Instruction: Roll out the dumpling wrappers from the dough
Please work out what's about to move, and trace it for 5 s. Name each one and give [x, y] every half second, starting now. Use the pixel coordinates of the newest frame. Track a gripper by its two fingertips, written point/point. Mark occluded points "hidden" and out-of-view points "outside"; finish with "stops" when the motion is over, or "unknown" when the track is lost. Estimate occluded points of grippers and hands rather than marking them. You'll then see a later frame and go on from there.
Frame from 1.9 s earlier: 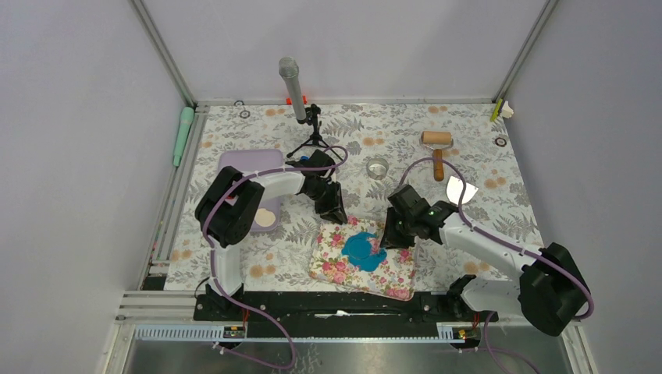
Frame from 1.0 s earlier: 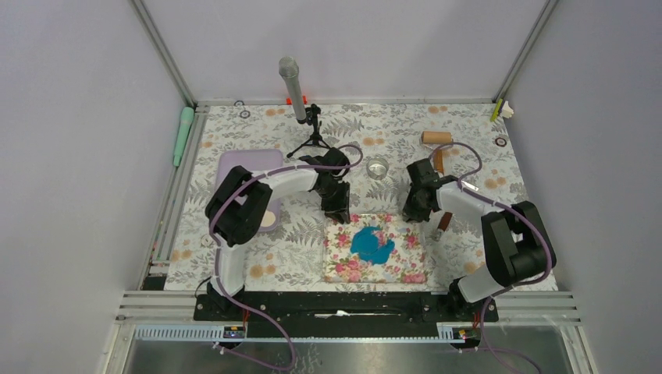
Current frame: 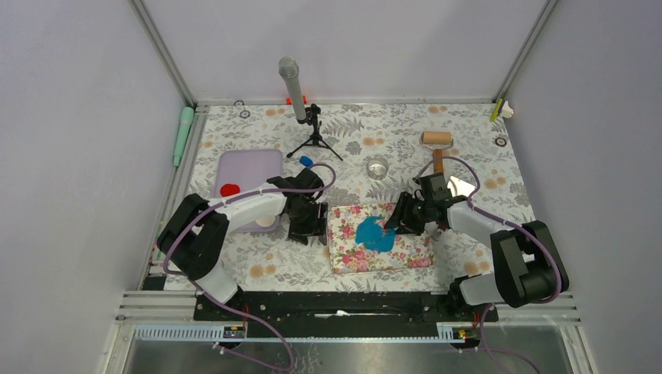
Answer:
large blue dough scrap: [384, 242] [381, 243] [378, 244] [378, 245] [379, 245] [377, 245] [374, 248] [372, 252] stops
robot's left gripper: [308, 243]/[325, 242] [320, 242]/[320, 242] [321, 240]/[322, 240] [325, 231]/[326, 231] stops
robot's right gripper: [385, 226]/[395, 231] [384, 234]/[393, 238] [375, 248]/[384, 252] [385, 221]/[397, 225] [381, 230]/[393, 234] [379, 235]/[389, 238] [372, 244]/[380, 246] [365, 250]/[373, 251] [386, 244]/[386, 244] [381, 255]/[381, 255] [369, 256]/[369, 256]

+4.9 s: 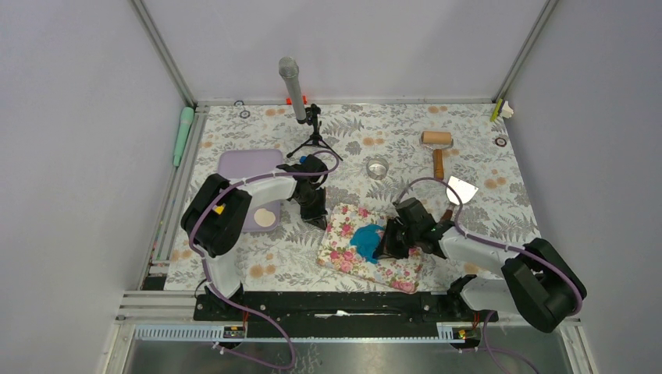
large blue dough scrap: [369, 253] [353, 248] [357, 258] [358, 258] [343, 249] [331, 241] stops
robot's left gripper: [326, 227]/[326, 227] [326, 227]/[327, 227] [326, 227]/[327, 227] [327, 223]/[327, 223] [323, 209]/[327, 209] [313, 209]/[317, 208] [335, 225]/[349, 231] [317, 210]/[330, 210] [313, 221]/[322, 219] [319, 223]/[322, 222] [319, 217]/[323, 216]
robot's right gripper: [372, 256]/[372, 256] [352, 248]/[352, 248] [364, 246]/[365, 246] [371, 260]/[371, 260] [337, 237]/[337, 237] [345, 226]/[345, 226] [395, 221]/[396, 222] [395, 239]/[396, 239] [390, 240]/[390, 240] [388, 237]/[388, 237] [353, 240]/[353, 240]

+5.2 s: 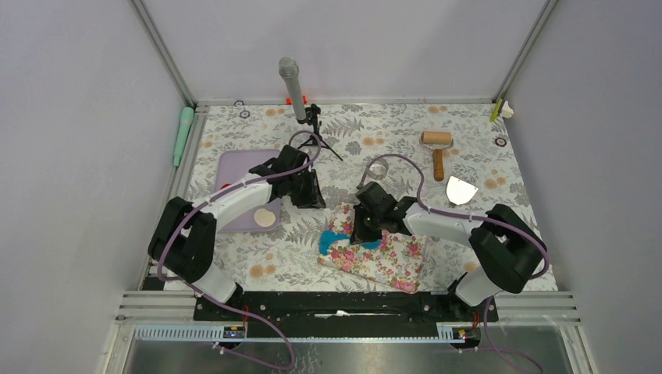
floral tray: [372, 248] [372, 248] [372, 248] [373, 246] [375, 244] [375, 244] [376, 244] [380, 237] stops
robot's left gripper: [319, 206]/[324, 205] [315, 207]/[320, 206] [315, 208]/[319, 207] [315, 208]/[319, 207] [314, 213]/[324, 211] [326, 216]/[338, 215] [337, 212]/[339, 212] [336, 218]/[336, 218] stops
robot's right gripper: [351, 241]/[351, 241] [350, 241]/[350, 241] [353, 242]/[353, 242] [353, 236]/[353, 236] [355, 226]/[355, 226] [356, 226]/[356, 226] [356, 224]/[356, 224] [358, 226]/[358, 226] [358, 231]/[358, 231] [361, 224]/[361, 224] [365, 213]/[365, 213]

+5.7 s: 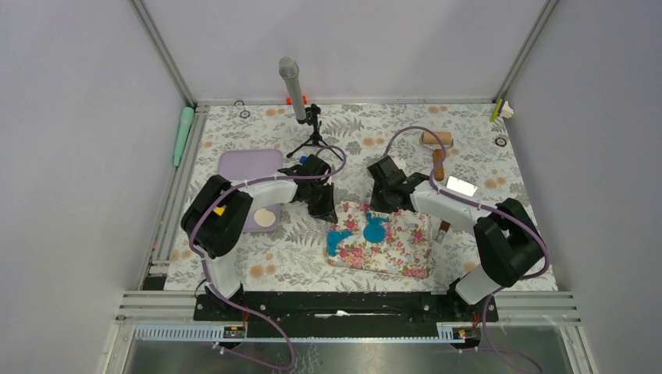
small blue dough scrap: [375, 219] [377, 220] [379, 221] [382, 222] [383, 222] [384, 224] [391, 227] [401, 232] stops
robot's right gripper: [373, 207]/[375, 208] [359, 214]/[361, 214] [371, 216]/[372, 217] [384, 217]/[386, 217] [376, 212]/[378, 212] [374, 219]/[376, 219] [386, 226]/[388, 226] [401, 235]/[403, 236] [388, 222]/[390, 222] [385, 223]/[385, 223] [388, 228]/[388, 228]

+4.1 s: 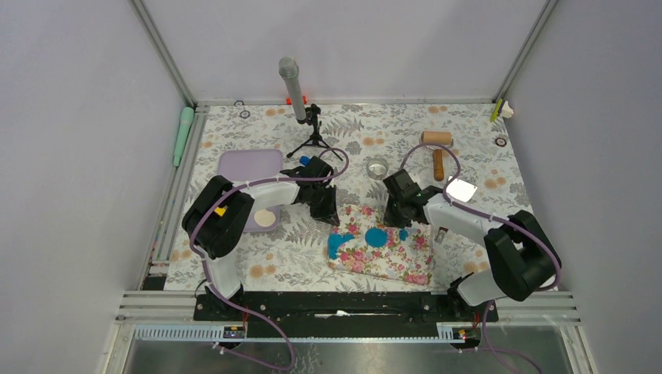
robot's right gripper: [386, 223]/[387, 223] [384, 223]/[384, 223] [391, 231]/[391, 231] [397, 230]/[397, 230] [386, 225]/[386, 225] [385, 229]/[385, 229] [395, 240]/[395, 240] [397, 238]/[397, 238] [391, 240]/[391, 240] [388, 235]/[388, 235] [396, 236]/[396, 236]

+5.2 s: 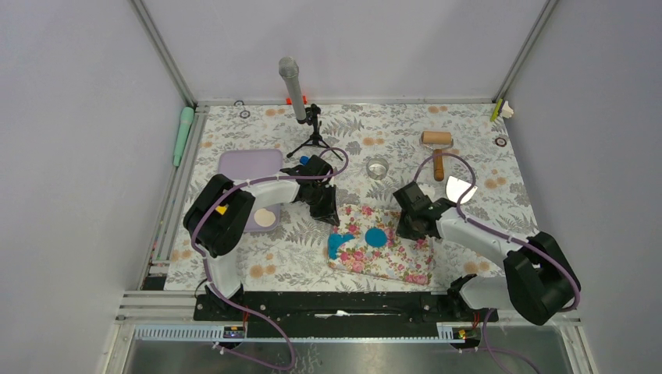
small blue dough scrap: [403, 233] [403, 233] [403, 233] [403, 233] [403, 233] hidden hidden hidden hidden hidden [396, 220]
robot's right gripper: [401, 234]/[401, 234] [389, 231]/[389, 231] [389, 239]/[389, 239] [400, 235]/[400, 235] [394, 224]/[394, 224] [395, 244]/[395, 245] [402, 235]/[402, 235] [403, 230]/[404, 231] [402, 232]/[405, 232] [448, 203]/[460, 213] [445, 214]/[460, 225]

